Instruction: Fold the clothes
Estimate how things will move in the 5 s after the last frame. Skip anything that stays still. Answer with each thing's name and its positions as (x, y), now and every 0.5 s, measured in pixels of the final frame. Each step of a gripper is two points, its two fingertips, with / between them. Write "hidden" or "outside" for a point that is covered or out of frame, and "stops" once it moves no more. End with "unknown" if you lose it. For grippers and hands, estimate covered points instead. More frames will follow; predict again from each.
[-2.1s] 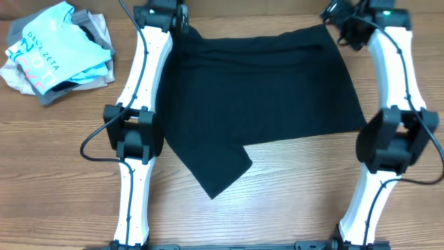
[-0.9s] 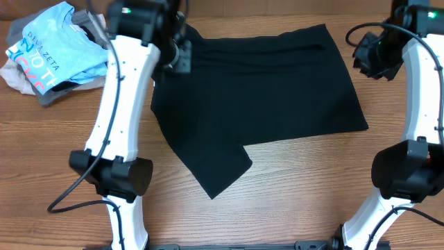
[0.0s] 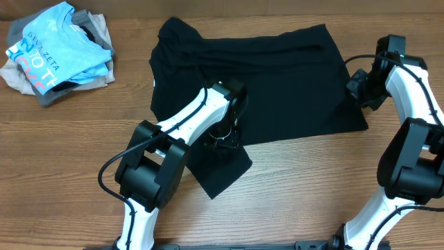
black t-shirt: (250, 95) (250, 95) (249, 97) (247, 104) (247, 109) (247, 110) (247, 110) (247, 111) (249, 116) (251, 120) (251, 120)
robot's left gripper: (225, 153)/(225, 153) (222, 160)/(222, 160) (222, 167)/(223, 167) (216, 181)/(216, 181) (205, 190)/(205, 190) (206, 176)/(206, 176) (208, 183)/(208, 183) (210, 184)/(210, 184) (202, 203)/(202, 203) (193, 208)/(193, 208) (176, 126)/(208, 121)
robot's right gripper: (349, 98)/(353, 100) (343, 112)/(346, 115) (343, 119)/(346, 122) (344, 129)/(344, 129) (353, 152)/(353, 152) (365, 129)/(365, 129) (347, 140)/(347, 140) (340, 146)/(340, 146) (341, 162)/(341, 162) (356, 162)/(356, 162) (363, 71)/(386, 95)

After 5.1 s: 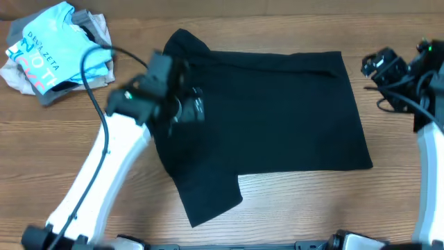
robot's left gripper: (168, 108)/(200, 101) (163, 58)/(187, 47) (156, 46)/(175, 37) (160, 49)/(178, 41) (164, 47)/(178, 41) (167, 45)/(175, 41) stops
robot's right gripper: (361, 60)/(383, 82) (329, 47)/(342, 65) (305, 62)/(324, 76) (305, 66)/(324, 80) (305, 67)/(324, 81) (310, 68)/(330, 82) (319, 63)/(337, 79) (315, 61)/(327, 80) (318, 60)/(329, 79) (323, 65)/(328, 76) (327, 66)/(331, 73)

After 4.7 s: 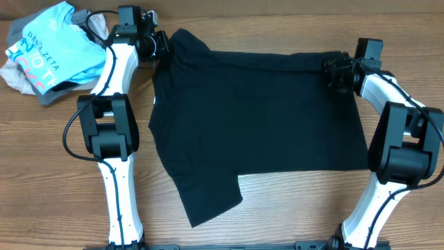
robot's left gripper: (168, 45)/(173, 42) (168, 45)/(173, 42) (169, 44)/(172, 42) (170, 42)/(170, 42) (162, 35)/(162, 35) (162, 66)/(162, 65) (158, 79)/(158, 79) (157, 88)/(157, 87) (163, 99)/(163, 99) (147, 108)/(165, 103) (178, 60)/(178, 60)
robot's right gripper: (324, 65)/(330, 74) (330, 69)/(331, 69) (331, 69)/(331, 69) (331, 69)/(331, 69) (341, 62)/(341, 62) (345, 55)/(345, 55) (345, 61)/(345, 61) (347, 66)/(347, 66) (348, 72)/(348, 72) (347, 64)/(358, 80) (339, 48)/(339, 48)

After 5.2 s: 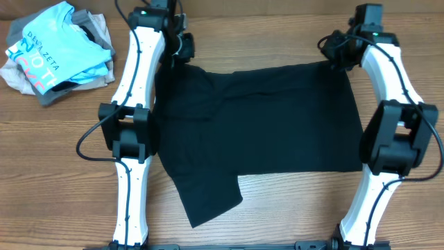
robot's left gripper: (189, 56)/(190, 56) (189, 60)/(189, 60) (178, 69)/(178, 69) (155, 63)/(155, 63) (143, 55)/(143, 55) (193, 65)/(193, 65) (190, 85)/(190, 85) (168, 86)/(168, 86) (159, 60)/(159, 60) (186, 65)/(192, 64) (183, 66)/(195, 64)
robot's right gripper: (325, 54)/(325, 54) (322, 66)/(322, 66) (322, 71)/(322, 71) (327, 79)/(327, 79) (338, 81)/(338, 81) (337, 80)/(338, 80) (337, 80)/(337, 80) (339, 86)/(339, 86) (353, 56)/(355, 58) (331, 67)/(331, 67) (325, 72)/(325, 72)

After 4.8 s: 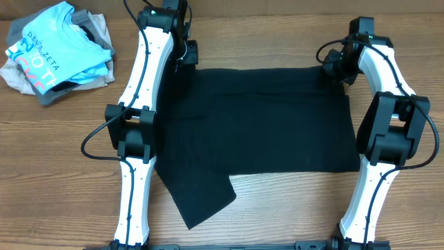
black t-shirt: (245, 128) (245, 128) (248, 128) (254, 126) (257, 125) (250, 122) stops
robot's left gripper: (184, 66)/(194, 64) (181, 67)/(197, 65) (187, 61)/(198, 59) (195, 67)/(200, 67) (195, 62)/(201, 61) (161, 56)/(175, 53) (154, 43)/(168, 40) (200, 74)/(200, 74) (191, 79)/(191, 79) (170, 69)/(183, 67) (160, 51)/(193, 46)
robot's right gripper: (326, 75)/(326, 75) (325, 69)/(325, 69) (331, 65)/(331, 65) (348, 67)/(348, 67) (349, 67)/(349, 67) (350, 70)/(350, 70) (356, 49)/(363, 53) (331, 74)/(331, 74) (332, 78)/(332, 78) (342, 70)/(346, 72) (348, 37)/(376, 56)

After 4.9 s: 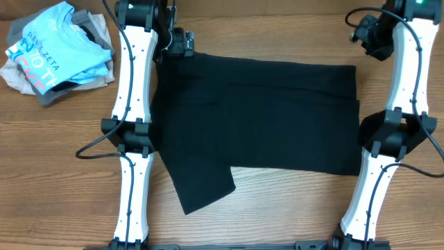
robot's left gripper: (160, 54)/(192, 50) (151, 21)/(190, 16) (129, 97)/(174, 88) (152, 160)/(188, 149) (174, 199)/(205, 190) (179, 215)/(210, 206) (187, 208)/(215, 198) (176, 209)/(205, 199) (173, 207)/(199, 195) (178, 201)/(195, 194) (178, 201)/(197, 193)
robot's right gripper: (351, 42)/(369, 53) (354, 9)/(385, 31) (355, 74)/(392, 95) (343, 123)/(372, 147) (350, 117)/(376, 143) (359, 117)/(382, 145) (359, 116)/(382, 145) (360, 115)/(383, 143) (359, 116)/(382, 145) (348, 140)/(366, 168) (342, 155)/(356, 181)

